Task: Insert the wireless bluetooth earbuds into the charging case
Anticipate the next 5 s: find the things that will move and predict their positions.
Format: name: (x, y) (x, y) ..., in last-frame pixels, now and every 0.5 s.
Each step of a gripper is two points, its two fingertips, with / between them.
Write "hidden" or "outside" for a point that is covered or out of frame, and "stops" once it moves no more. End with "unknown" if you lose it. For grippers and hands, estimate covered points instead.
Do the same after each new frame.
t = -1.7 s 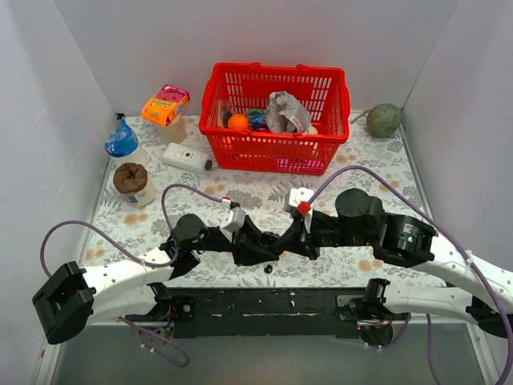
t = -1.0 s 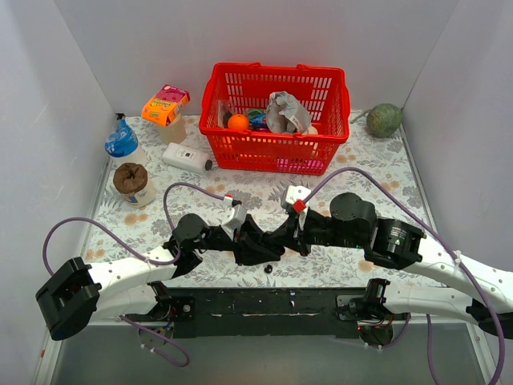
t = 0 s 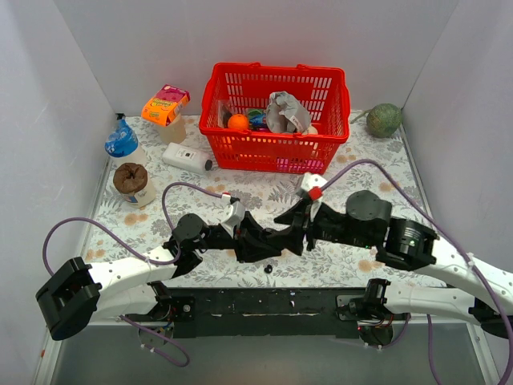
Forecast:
black oval charging case: (270, 237) (252, 238) (240, 240) (240, 243) stops
black earbud: (268, 269) (268, 269) (268, 269) (268, 269) (268, 269) hidden hidden hidden (270, 259) (268, 259) (265, 258)
robot's left gripper: (282, 244)/(281, 252) (266, 244)/(266, 253) (252, 244)/(253, 253) (250, 247)/(250, 256) (251, 248)/(251, 256) stops
robot's right gripper: (267, 236)/(274, 220) (281, 235)/(290, 226) (269, 269)/(275, 263) (265, 270)/(265, 270) (268, 277)/(268, 277) (270, 268)/(270, 268) (263, 265)/(263, 265) (261, 262)/(265, 258) (278, 262)/(278, 262) (273, 260)/(273, 260) (268, 261)/(268, 261)

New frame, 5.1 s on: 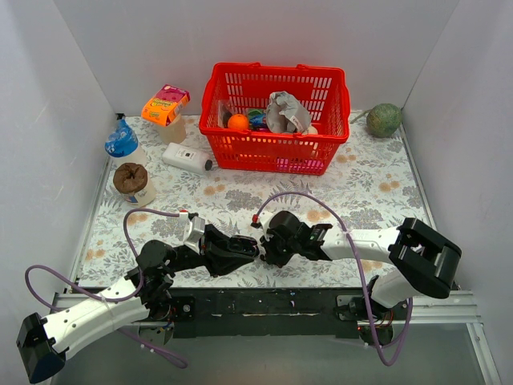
robot's right gripper: (267, 261)/(267, 261) (265, 257)/(268, 252) (270, 248)/(270, 248) (268, 249)/(268, 249) (268, 258)/(268, 258) (265, 252)/(270, 247) (254, 268)/(264, 258) (253, 268)/(262, 257) (253, 265)/(263, 256) (260, 262)/(267, 256) (261, 261)/(269, 254)

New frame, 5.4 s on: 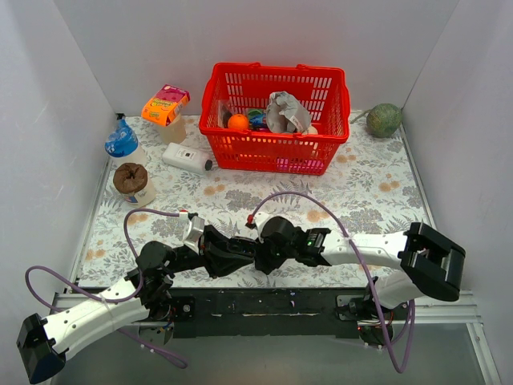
black oval charging case: (242, 245) (242, 245) (242, 245) (242, 245) (242, 245) (243, 245) (251, 244) (260, 243) (265, 245) stops
robot's left gripper: (253, 251)/(253, 259) (253, 251)/(253, 259) (253, 251)/(253, 259) (253, 251)/(253, 259) (253, 251)/(253, 259) (253, 251)/(253, 259) (257, 248)/(258, 257) (270, 252)/(270, 260) (273, 253)/(273, 261) stops
robot's right gripper: (256, 266)/(265, 257) (253, 269)/(261, 259) (254, 266)/(261, 258) (256, 263)/(264, 255) (263, 259)/(266, 257) (275, 250)/(275, 250) (292, 252)/(292, 252) (284, 258)/(284, 258) (274, 250)/(274, 250) (271, 249)/(271, 249) (269, 257)/(273, 242)

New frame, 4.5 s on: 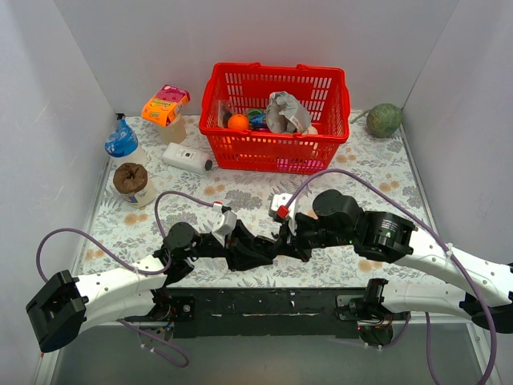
black oval charging case: (265, 245) (265, 242) (264, 241) (264, 240) (262, 234) hidden hidden (248, 205) stops
robot's left gripper: (274, 253)/(273, 261) (274, 250)/(274, 258) (273, 249)/(273, 257) (273, 245)/(273, 253) (273, 243)/(273, 251) (250, 202)/(255, 201) (252, 211)/(257, 210) (246, 215)/(255, 211) (211, 215)/(232, 204) (228, 226)/(247, 217) (229, 242)/(234, 238)
robot's right gripper: (271, 249)/(271, 249) (269, 258)/(273, 241) (283, 215)/(283, 215) (265, 226)/(265, 226) (264, 230)/(264, 230) (289, 228)/(289, 228) (289, 232)/(289, 232) (289, 233)/(290, 232) (283, 239)/(298, 228) (280, 244)/(292, 236) (270, 252)/(272, 251)

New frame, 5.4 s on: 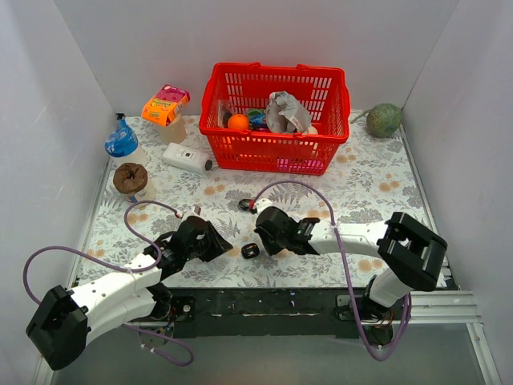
black charging case with gold trim: (250, 251) (249, 251) (247, 252) (247, 253) (247, 253) (247, 253) hidden hidden (250, 233) (255, 233) (260, 233)
robot's left gripper: (226, 249)/(231, 246) (223, 253)/(232, 247) (221, 256)/(234, 247) (225, 250)/(249, 240) (230, 251)/(255, 242) (233, 254)/(256, 246) (237, 255)/(254, 249) (237, 255)/(253, 250) (246, 233)/(260, 235) (256, 224)/(267, 240) (259, 222)/(269, 240)
robot's right gripper: (265, 245)/(265, 245) (261, 247)/(261, 247) (258, 251)/(258, 251) (272, 244)/(279, 240) (290, 246)/(299, 242) (292, 244)/(300, 240) (293, 244)/(302, 240) (294, 245)/(303, 241) (286, 230)/(296, 224) (265, 224)/(282, 208) (257, 233)/(274, 217)

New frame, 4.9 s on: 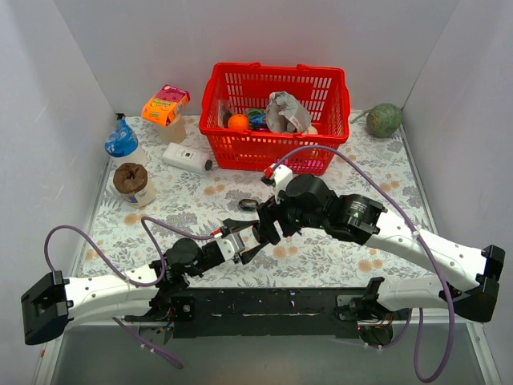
black charging case with gold trim: (260, 233) (259, 233) (259, 232) (259, 232) (259, 231) (260, 231) (265, 224) (278, 227) (275, 240) stops
robot's left gripper: (260, 222)/(269, 241) (259, 221)/(268, 240) (258, 222)/(268, 241) (258, 222)/(267, 240) (258, 221)/(267, 239) (258, 220)/(267, 238) (253, 210)/(272, 238) (258, 215)/(272, 242) (271, 231)/(274, 255) (276, 242)/(277, 260) (279, 245)/(279, 259)
robot's right gripper: (258, 232)/(275, 216) (257, 234)/(274, 220) (265, 226)/(283, 213) (263, 226)/(273, 217) (263, 226)/(269, 220) (265, 224)/(267, 223) (272, 219)/(274, 217) (283, 218)/(284, 215) (276, 233)/(277, 229) stops

